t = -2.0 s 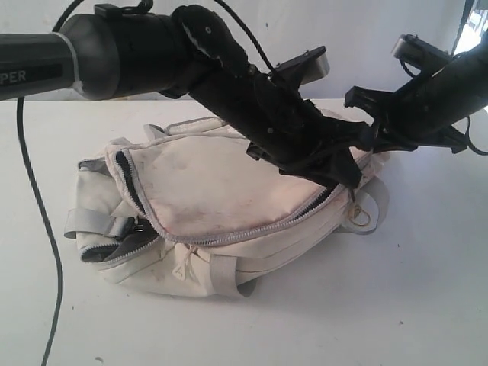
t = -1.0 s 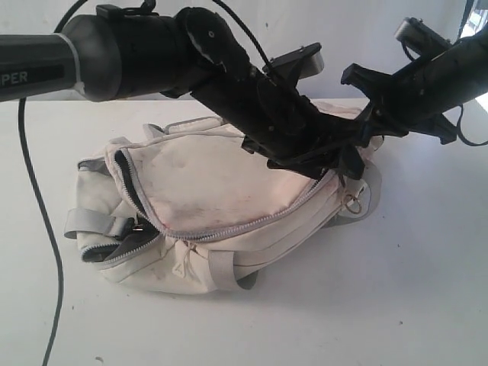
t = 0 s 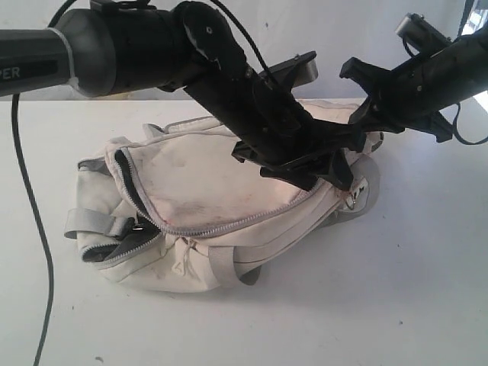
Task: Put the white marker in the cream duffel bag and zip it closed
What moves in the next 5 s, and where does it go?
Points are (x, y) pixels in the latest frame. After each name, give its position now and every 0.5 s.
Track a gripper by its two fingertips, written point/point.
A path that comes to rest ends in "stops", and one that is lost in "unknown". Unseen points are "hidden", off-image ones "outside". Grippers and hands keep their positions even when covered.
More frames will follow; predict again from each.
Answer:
cream duffel bag: (223, 196) (223, 196) (223, 195) (223, 194) (223, 193) (223, 194) (223, 196) (225, 195) (230, 192) (236, 189) (246, 188)
robot's left gripper: (313, 186)/(352, 185) (325, 178)/(363, 177) (316, 185)/(350, 184) (322, 173)/(357, 174) (318, 174)/(349, 173) (333, 178)/(334, 178) (336, 196)/(337, 196) (307, 229)/(308, 230) (225, 225)/(226, 225) (194, 219)/(194, 219) (179, 221)/(180, 221)
robot's right gripper: (351, 123)/(354, 125) (352, 122)/(355, 124) (352, 121)/(355, 123) (351, 119)/(353, 121) (349, 120)/(352, 122) (349, 120)/(352, 122) (347, 124)/(350, 125) (364, 124)/(367, 126) (375, 120)/(378, 122) (385, 120)/(388, 121) (396, 120)/(400, 121)

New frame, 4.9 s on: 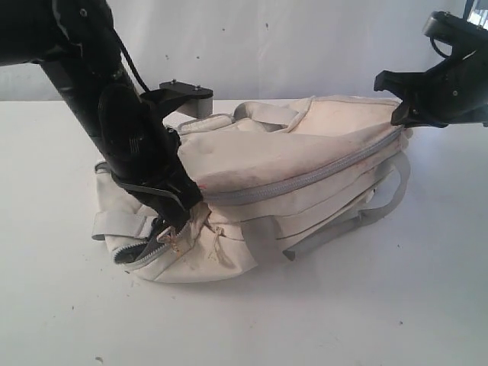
robot's left gripper: (179, 221)/(180, 221) (184, 215)/(184, 216) (197, 198)/(198, 199) (199, 200)/(199, 201) (208, 202)/(208, 202) (218, 202)/(218, 203) (219, 202)/(220, 202) (200, 185)/(201, 185) (141, 161)/(141, 161) (148, 165)/(148, 165) (162, 188)/(179, 189)
robot's right gripper: (396, 120)/(400, 121) (383, 112)/(423, 123) (329, 145)/(348, 141) (302, 172)/(314, 159) (264, 203)/(278, 172) (261, 204)/(276, 173) (263, 210)/(274, 187) (273, 205)/(274, 203) (275, 208)/(276, 206) (283, 207)/(284, 205) (270, 197)/(271, 196)

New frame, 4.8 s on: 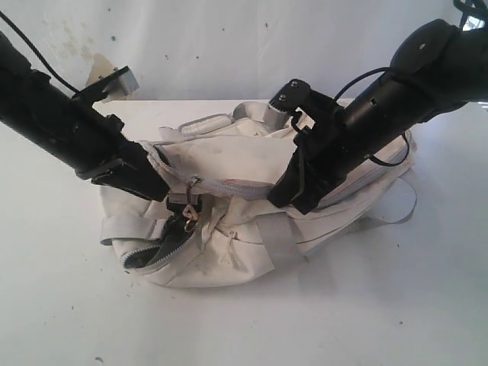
cream duffel bag: (251, 192) (251, 191) (250, 191) (250, 191) (250, 190) (250, 190) (250, 190) (249, 190) (239, 190) (229, 188) (229, 188)
robot's left gripper: (156, 191)/(165, 193) (170, 186)/(186, 191) (181, 193)/(197, 204) (187, 191)/(205, 198) (203, 193)/(219, 201) (206, 194)/(214, 199) (197, 196)/(198, 197) (153, 182)/(154, 183) (110, 156)/(112, 156) (90, 141)/(91, 141) (53, 115)/(92, 125)
robot's right gripper: (273, 200)/(274, 198) (270, 197)/(271, 195) (269, 195)/(271, 194) (269, 195)/(270, 193) (269, 193)/(270, 192) (269, 192)/(270, 191) (269, 193)/(270, 191) (270, 195)/(271, 193) (273, 194)/(274, 192) (279, 166)/(280, 164) (267, 158)/(293, 140)

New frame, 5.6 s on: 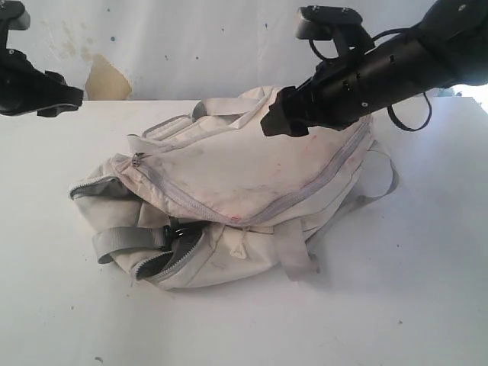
robot's left gripper: (47, 98)/(80, 102) outside/(8, 132) outside outside outside outside outside outside outside outside outside
robot's right gripper: (264, 129)/(300, 122) (354, 181)/(355, 181) (419, 190)/(419, 190) (429, 196)/(429, 196) (435, 182)/(435, 181) (454, 148)/(454, 148) outside outside outside outside outside

